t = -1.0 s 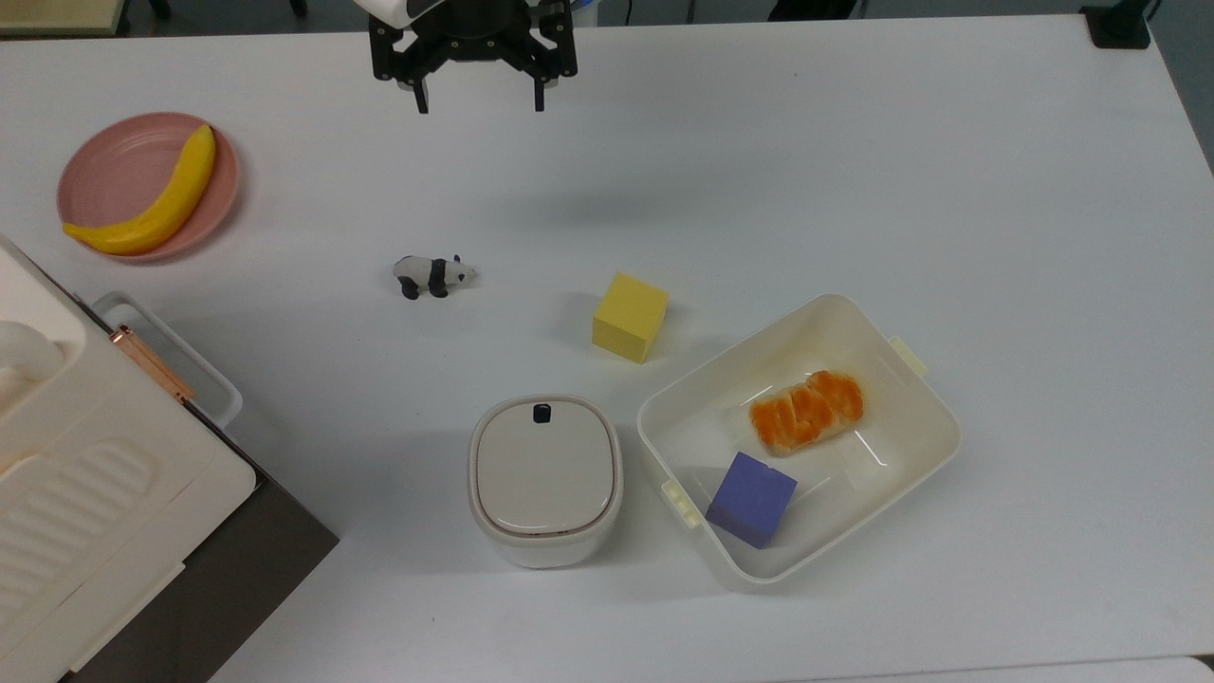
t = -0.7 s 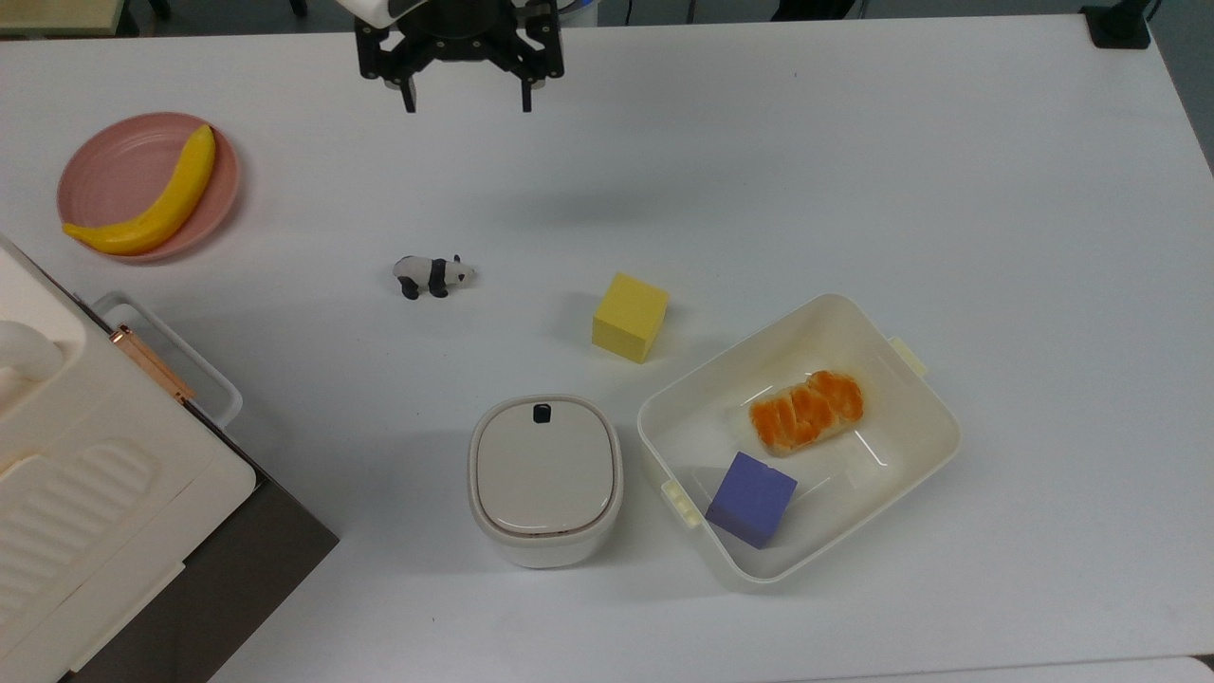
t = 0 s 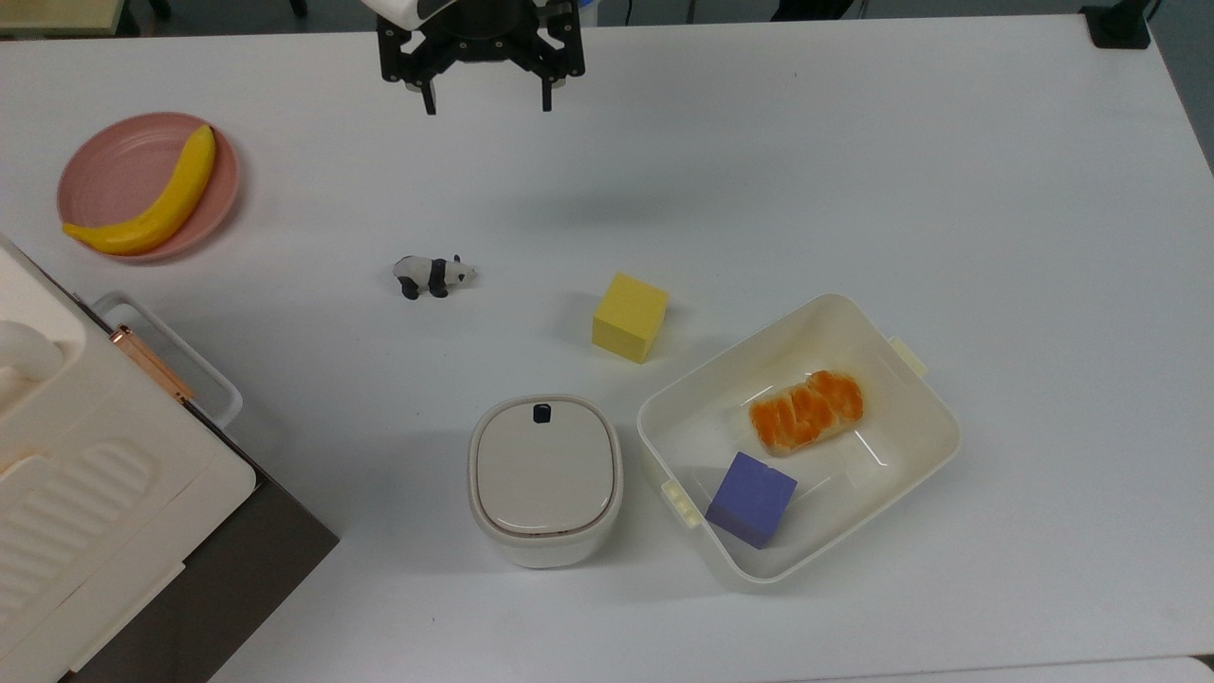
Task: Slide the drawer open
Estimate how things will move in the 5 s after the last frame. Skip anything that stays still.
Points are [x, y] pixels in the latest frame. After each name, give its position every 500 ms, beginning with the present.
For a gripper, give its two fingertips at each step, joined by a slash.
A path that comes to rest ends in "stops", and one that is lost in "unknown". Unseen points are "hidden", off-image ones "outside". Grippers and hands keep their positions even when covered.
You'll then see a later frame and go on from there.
wooden drawer with white handle: [80, 450] [80, 450] [80, 450] [80, 450] [80, 450] [80, 450] [80, 450] [86, 444] [92, 439] [148, 391] [181, 363]
gripper: [437, 106]/[542, 104] [442, 106]/[548, 103] [432, 115]/[536, 101] [353, 156]/[451, 124] [253, 269]/[349, 237] [203, 334]/[286, 296] [174, 358]/[241, 324] [183, 360]/[204, 349] [188, 357]/[200, 351] [254, 309]/[265, 303] [290, 284]/[302, 278]

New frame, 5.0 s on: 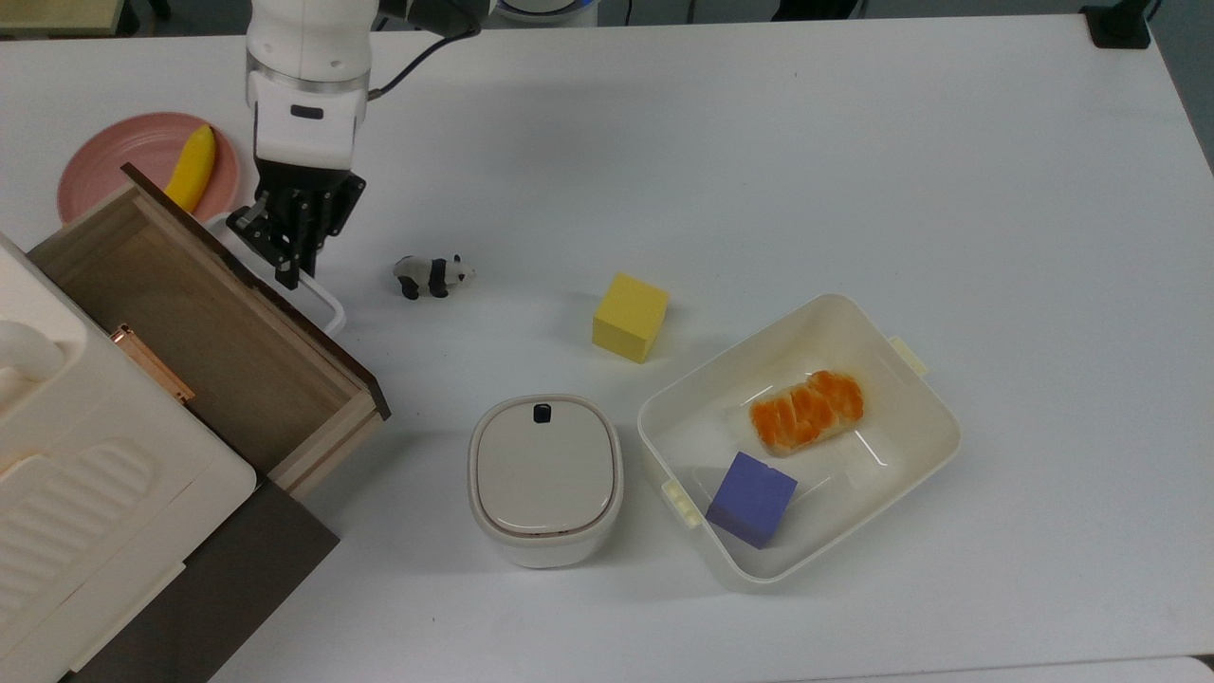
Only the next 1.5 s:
gripper: [290, 285]/[303, 278] [297, 278]/[362, 242] [436, 229]/[518, 198] [481, 181]/[578, 171]

